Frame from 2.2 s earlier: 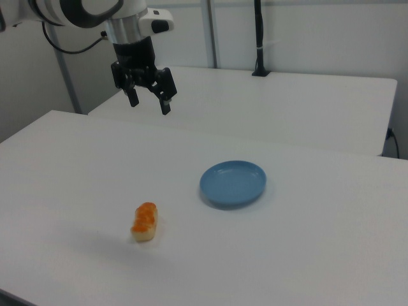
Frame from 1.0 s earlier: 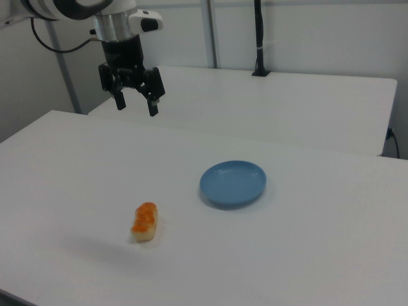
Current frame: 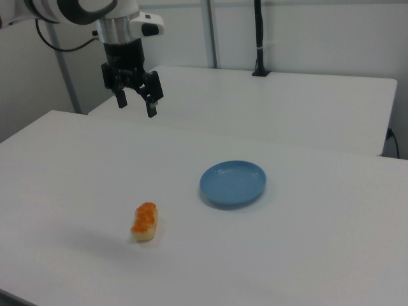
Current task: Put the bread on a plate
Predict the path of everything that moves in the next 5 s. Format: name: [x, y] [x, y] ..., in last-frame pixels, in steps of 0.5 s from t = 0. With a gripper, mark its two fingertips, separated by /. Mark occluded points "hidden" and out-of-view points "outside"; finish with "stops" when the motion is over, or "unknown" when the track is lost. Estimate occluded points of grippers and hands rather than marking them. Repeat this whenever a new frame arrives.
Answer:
orange-topped bread: [145, 222] [145, 222] [145, 222] [145, 222] [145, 222] [145, 222] [145, 222] [145, 222] [147, 221] [149, 219] [167, 194]
gripper: [153, 116]/[126, 108] [153, 119]/[125, 112] [150, 124]/[120, 118] [140, 143]/[108, 139] [143, 177]/[112, 177] [152, 198]/[122, 200] [158, 211]/[128, 214] [161, 220]/[132, 223] [160, 224]/[139, 225] [158, 221]/[141, 222] [168, 187]/[154, 187]

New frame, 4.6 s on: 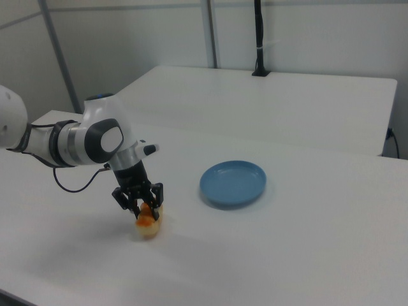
orange-topped bread: [149, 218] [172, 187] [195, 155] [211, 163] [223, 172] [224, 177] stops
gripper: [158, 219]/[143, 220] [171, 180]/[157, 180] [203, 157]/[190, 155] [220, 158]/[209, 155] [230, 177]/[219, 173] [236, 172]/[216, 165] [238, 150]/[216, 143] [192, 104]/[167, 98] [144, 103]/[117, 97] [146, 101]/[119, 96] [159, 103]/[132, 98]

